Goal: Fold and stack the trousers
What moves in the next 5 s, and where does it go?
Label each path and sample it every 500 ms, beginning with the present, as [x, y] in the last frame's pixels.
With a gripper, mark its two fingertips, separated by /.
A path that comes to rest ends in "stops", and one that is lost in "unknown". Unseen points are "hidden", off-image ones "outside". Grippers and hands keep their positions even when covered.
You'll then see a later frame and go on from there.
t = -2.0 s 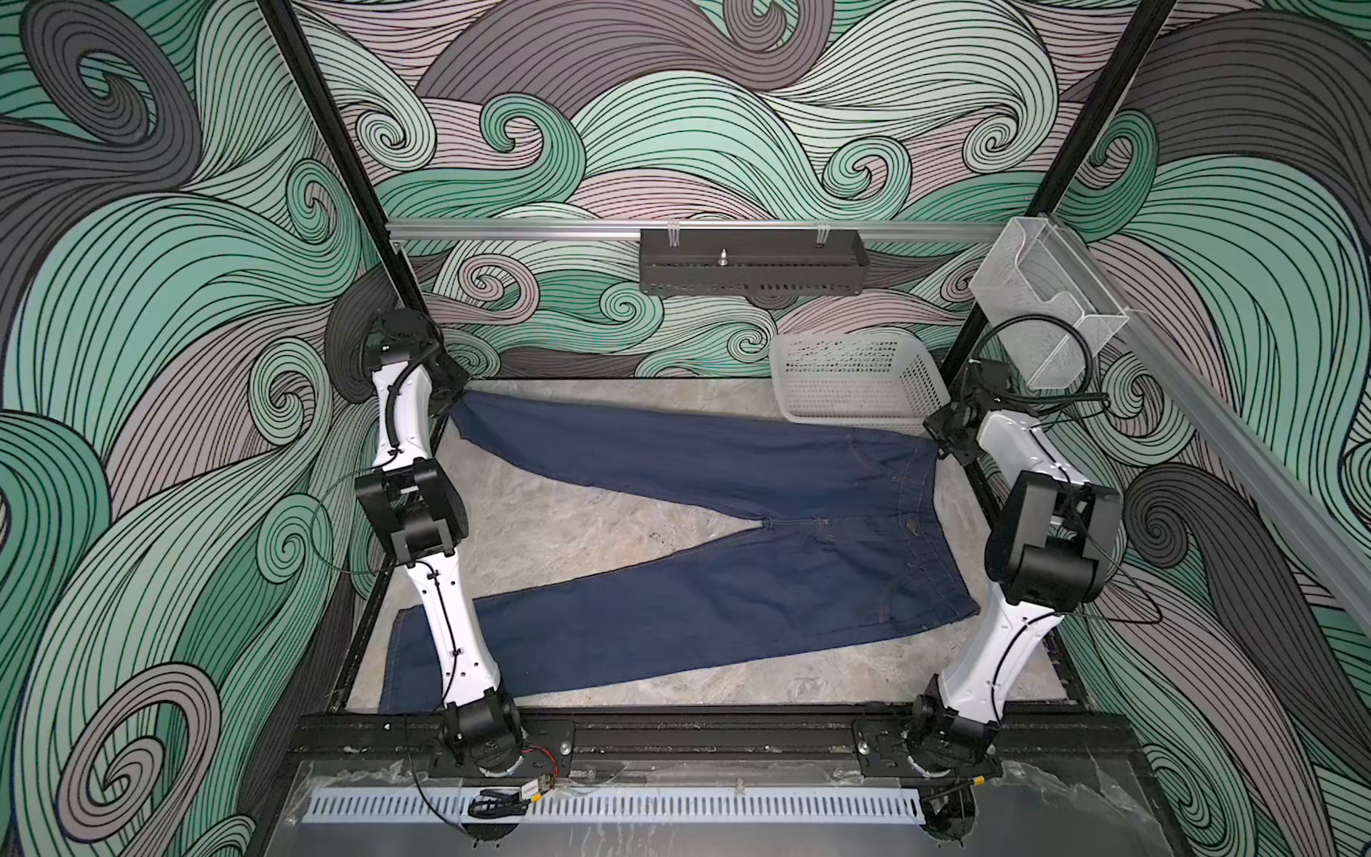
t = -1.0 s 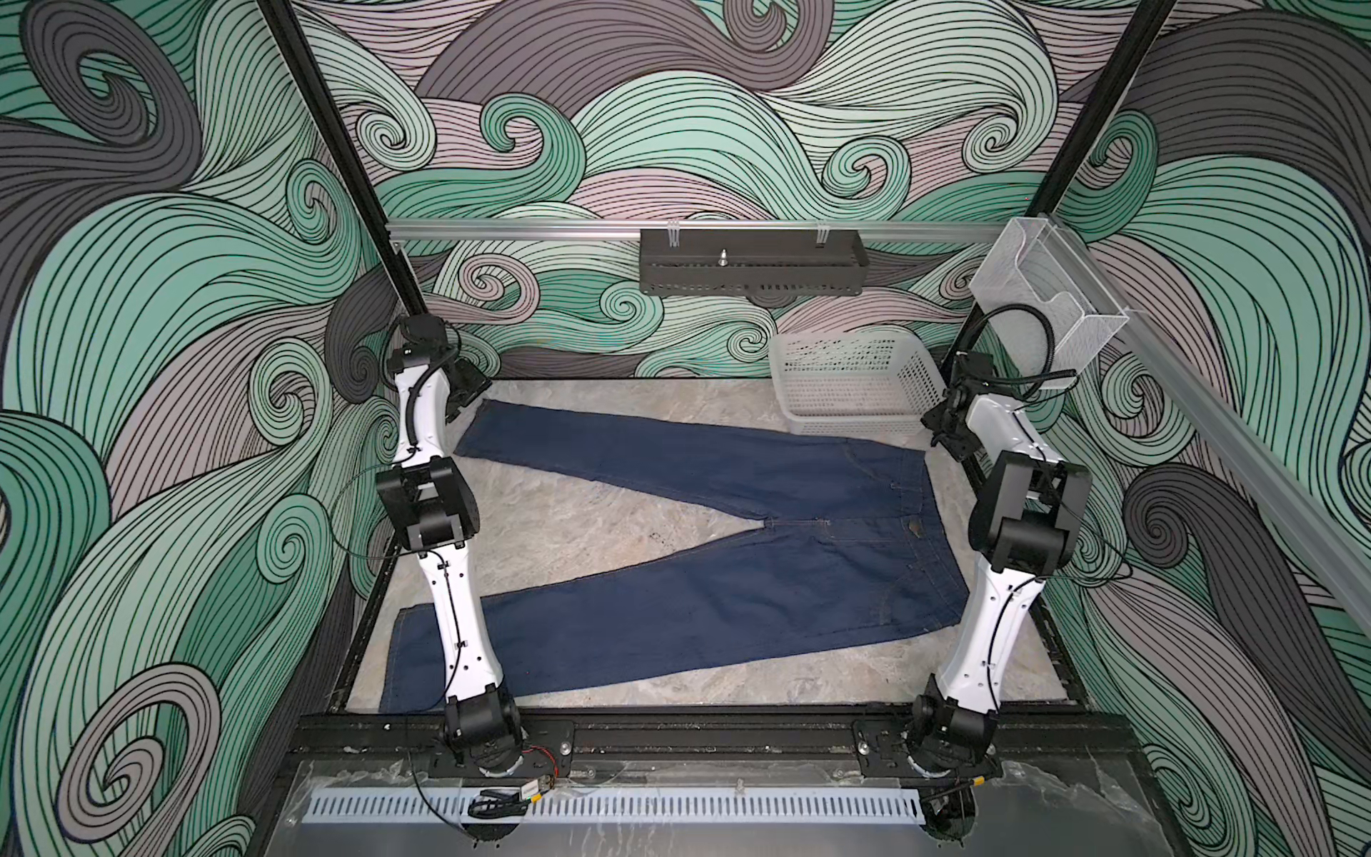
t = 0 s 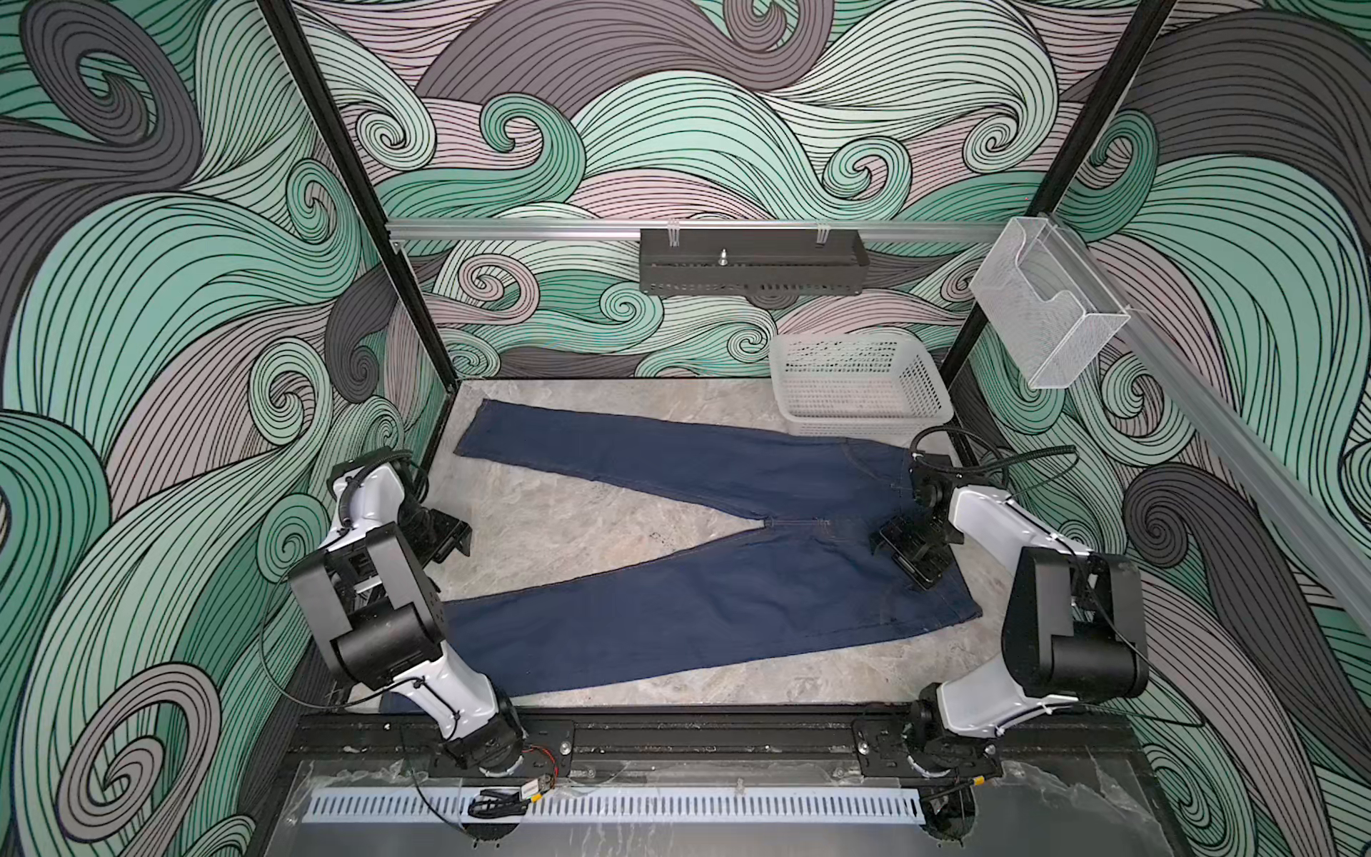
dark blue jeans: [716, 557] [722, 561] [723, 563] [733, 572] [741, 579] stops
robot's left gripper: [440, 590]/[467, 556] [437, 602]/[463, 567] [449, 601]/[467, 576] [450, 602]/[469, 573] [447, 547]/[467, 514] [481, 470]/[503, 442] [495, 469]/[517, 442] [499, 465]/[521, 439] [498, 457]/[520, 430] [497, 453]/[519, 426] [504, 412]/[520, 391]
robot's right gripper: [876, 556]/[907, 588] [911, 603]/[935, 643] [898, 560]/[909, 581] [904, 587]/[915, 611] [938, 533]/[959, 568] [945, 488]/[971, 521] [942, 493]/[966, 524] [946, 486]/[969, 516] [956, 482]/[978, 511] [934, 490]/[955, 517] [920, 509]/[942, 535]

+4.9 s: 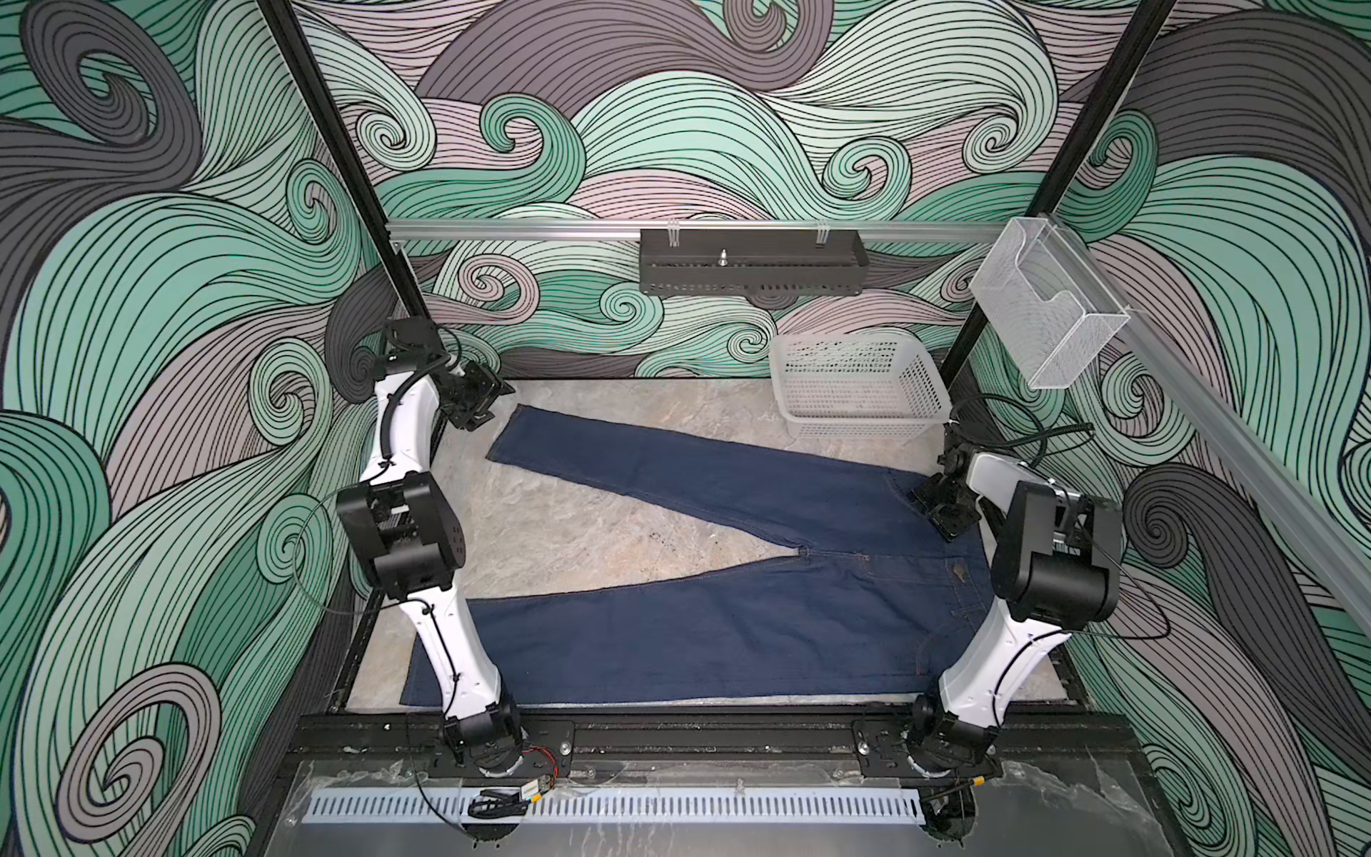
dark blue jeans: [743, 581] [743, 581] [738, 584] [709, 598] [705, 600] [704, 600] [703, 599] [703, 598] [704, 604] [706, 615] [707, 619]
robot's left gripper: [497, 413]/[515, 389] [549, 444]/[555, 436] [531, 466]/[539, 461] [488, 498]/[496, 492] [484, 482]/[502, 468] [484, 441]/[505, 423] [484, 438]/[504, 419] [487, 422]/[506, 404] [499, 465]/[520, 446] [489, 500]/[514, 481] [460, 460]/[488, 441]
robot's right gripper: [920, 509]/[942, 535] [910, 518]/[931, 541] [901, 523]/[922, 547] [880, 538]/[903, 562] [934, 483]/[961, 512] [929, 487]/[949, 511] [929, 498]/[934, 504] [929, 502]/[930, 504] [930, 521]/[932, 523] [971, 545]/[972, 547] [970, 545]/[971, 547]

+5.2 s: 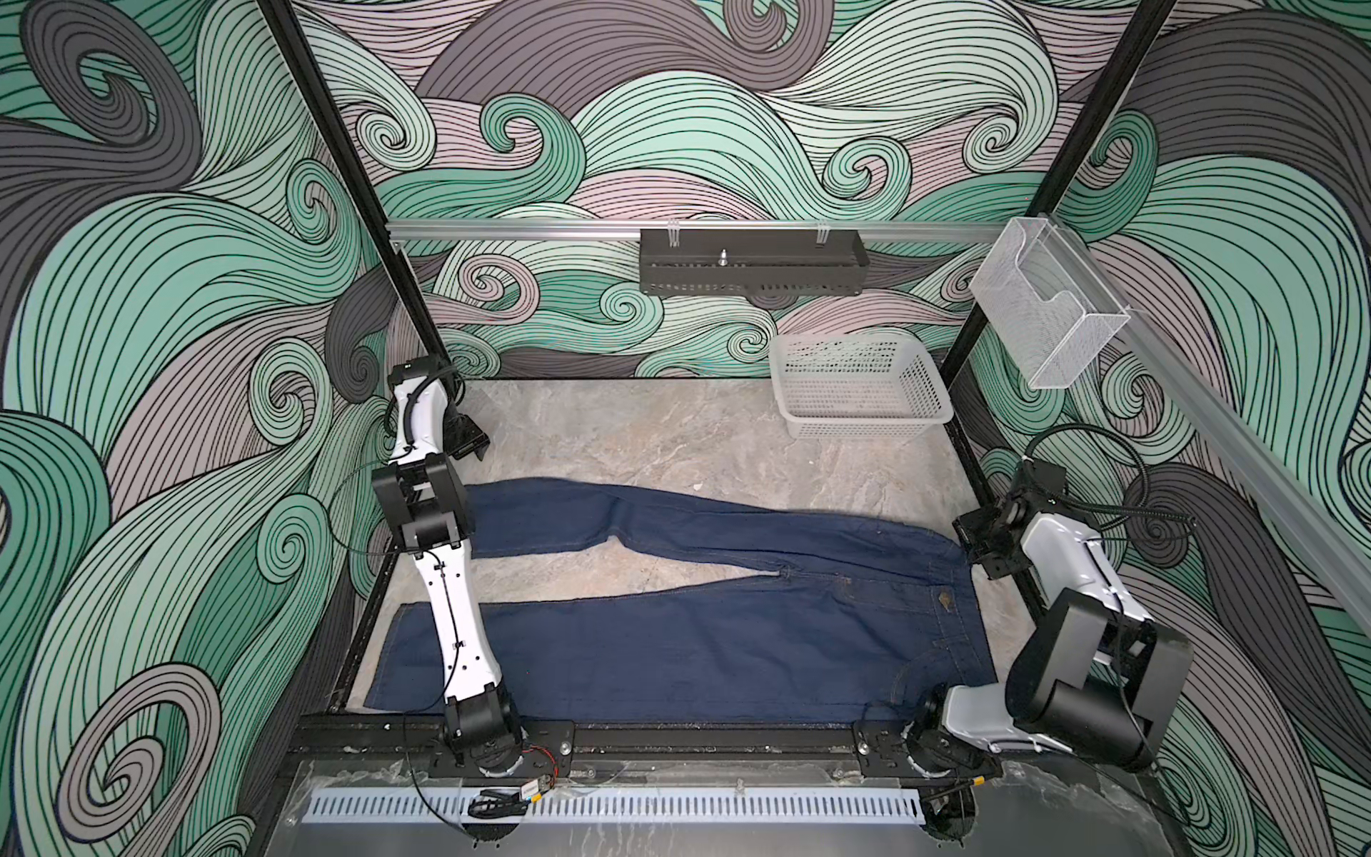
dark blue jeans: [707, 619] [707, 619] [707, 619] [707, 615] [716, 578] [720, 555] [726, 527] [724, 555] [719, 576] [718, 579] [733, 592]
robot's left gripper: [448, 477]/[478, 459] [433, 498]/[459, 478] [461, 494]/[476, 482] [465, 477]/[465, 476] [445, 408]/[445, 407] [456, 384]/[456, 383] [465, 366]/[465, 365] [434, 434]/[434, 433] [433, 516]/[433, 515] [421, 509]/[421, 508] [438, 580]/[438, 579]
robot's right gripper: [966, 547]/[967, 549] [956, 542]/[957, 543] [955, 542]/[956, 543] [955, 535]/[956, 537] [976, 471]/[977, 472] [962, 443]/[962, 444] [968, 419]/[968, 420] [1005, 468]/[1006, 470] [997, 517]/[998, 519] [1023, 499]/[1024, 501] [1020, 565]/[1021, 566]

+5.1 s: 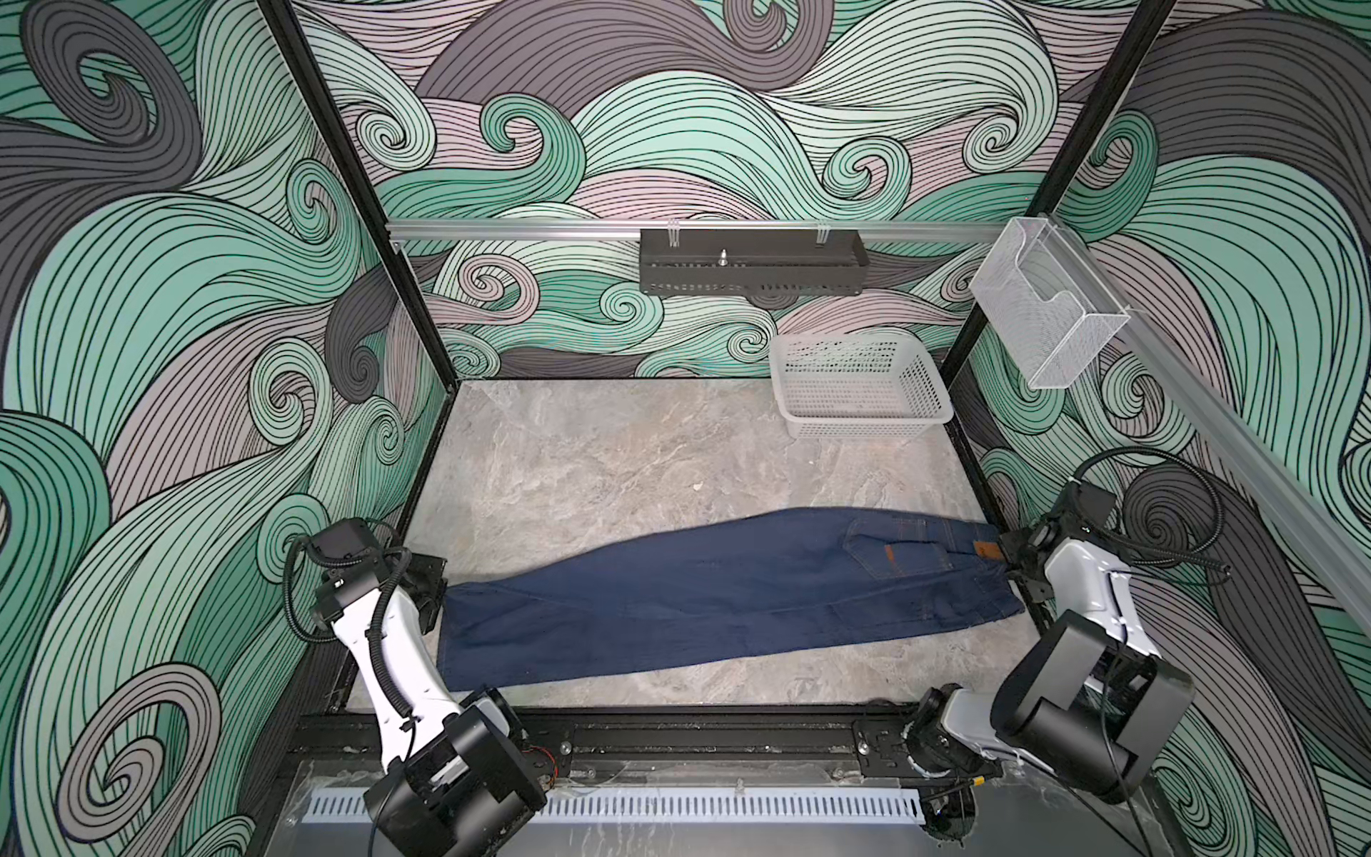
dark blue jeans: [737, 596] [735, 596] [732, 597] [737, 599] [741, 600] [741, 600] [741, 598] [741, 586] [744, 543] [751, 532] [752, 529]
robot's left gripper: [439, 589]/[440, 588] [432, 585]/[432, 584] [437, 602]/[438, 601] [433, 615]/[434, 614] [434, 632]/[438, 605] [445, 630]/[450, 588] [480, 651]/[487, 609] [474, 634]/[482, 601] [489, 541]/[497, 518] [486, 495]/[497, 471] [481, 557]/[502, 524]
robot's right gripper: [1023, 567]/[1024, 569] [1026, 575]/[1027, 576] [1027, 593]/[1028, 595] [1032, 601]/[1035, 606] [1023, 586]/[1046, 624] [960, 566]/[977, 597] [913, 585]/[924, 614] [906, 579]/[914, 605] [902, 553]/[909, 578] [906, 535]/[915, 562] [907, 544]/[918, 571]

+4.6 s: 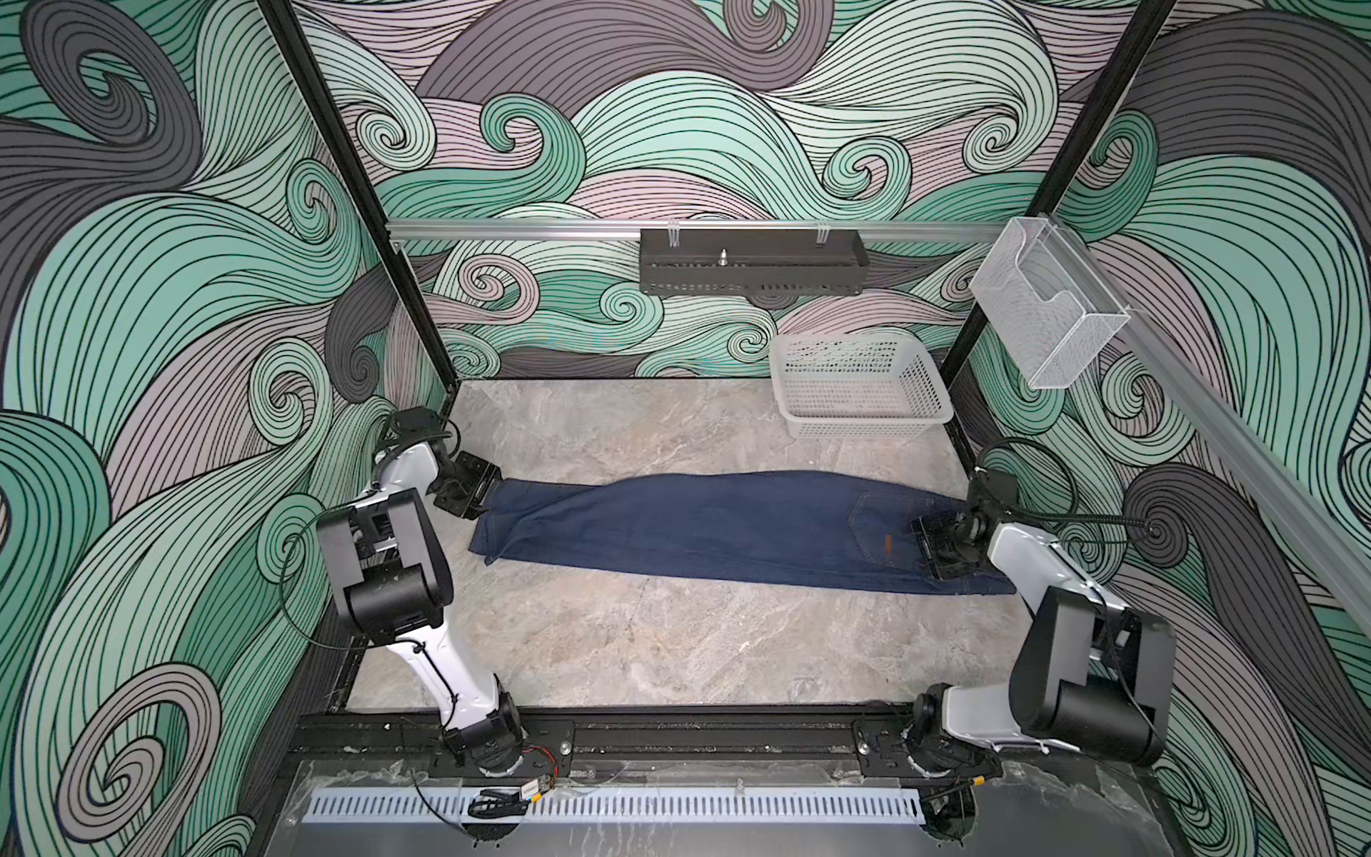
robot's left gripper: [488, 507]/[502, 481] [478, 563]/[499, 529] [488, 594]/[487, 552] [509, 585]/[494, 547] [499, 565]/[493, 551] [464, 457]/[464, 456] [488, 462]/[488, 462] [487, 462]/[487, 461] [480, 462]/[480, 461] [468, 434]/[468, 433] [473, 507]/[473, 507]
robot's right gripper: [908, 533]/[917, 560] [907, 545]/[918, 572] [907, 543]/[918, 569] [906, 539]/[916, 565] [904, 538]/[914, 563] [902, 538]/[914, 565] [900, 552]/[914, 588] [887, 574]/[895, 598] [888, 575]/[892, 588] [902, 535]/[902, 537] [906, 561]/[907, 562]

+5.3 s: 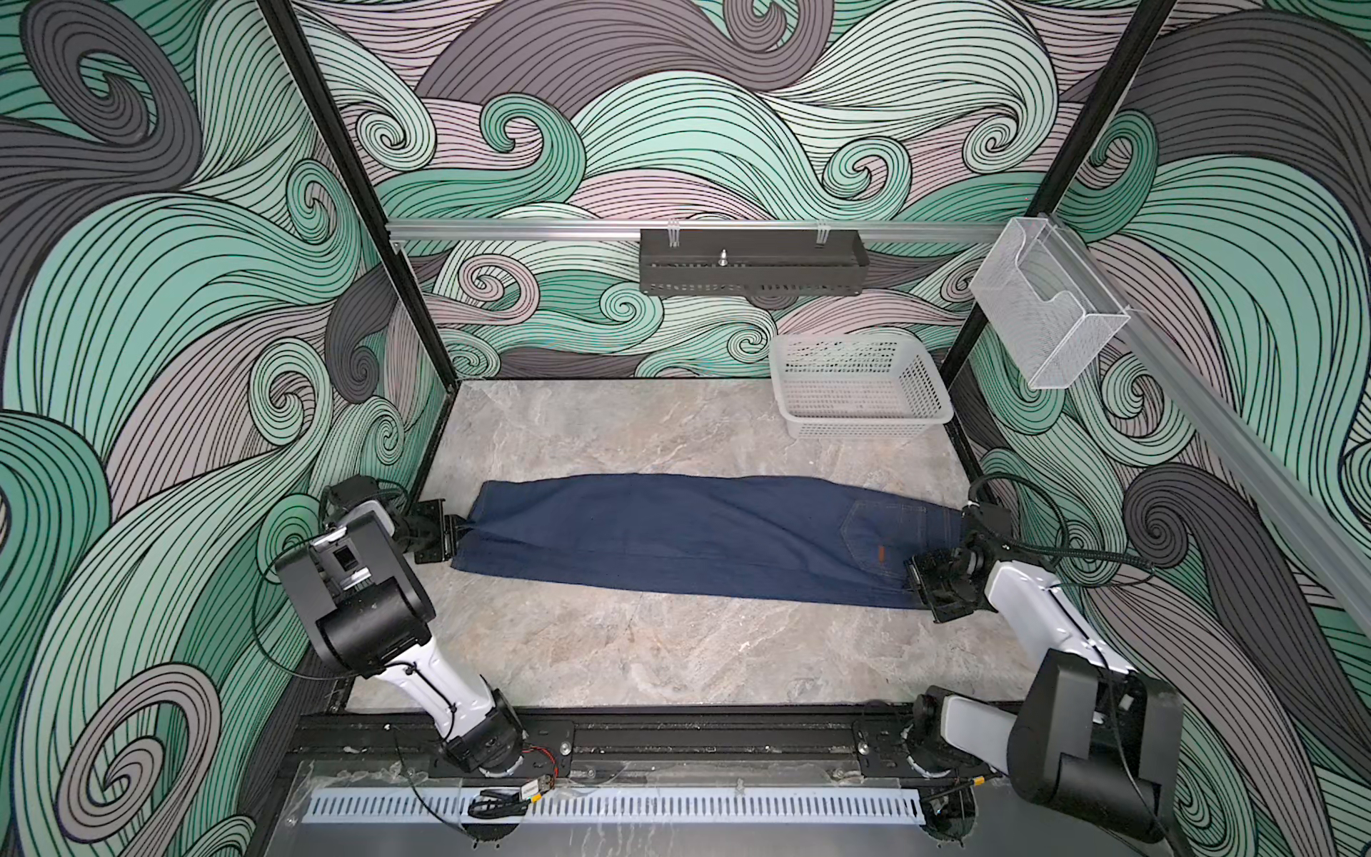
dark blue jeans: [726, 538] [730, 541] [730, 548] [730, 549] [732, 551] [741, 553] [749, 556] [755, 557] stops
robot's left gripper: [473, 525]/[473, 524] [463, 506]/[463, 505] [463, 541]/[463, 540] [459, 535]/[459, 535] [445, 553]/[449, 520] [460, 521]/[478, 491] [453, 535]/[481, 505] [471, 549]/[500, 523] [485, 560]/[516, 538] [504, 556]/[516, 548] [510, 547]/[511, 546]
robot's right gripper: [906, 588]/[907, 590] [920, 569]/[921, 571] [915, 603]/[916, 605] [918, 592]/[919, 594] [918, 564]/[939, 602] [870, 553]/[896, 577] [867, 566]/[899, 590] [905, 569]/[936, 597] [901, 568]/[932, 596] [898, 569]/[927, 595] [889, 567]/[919, 592]

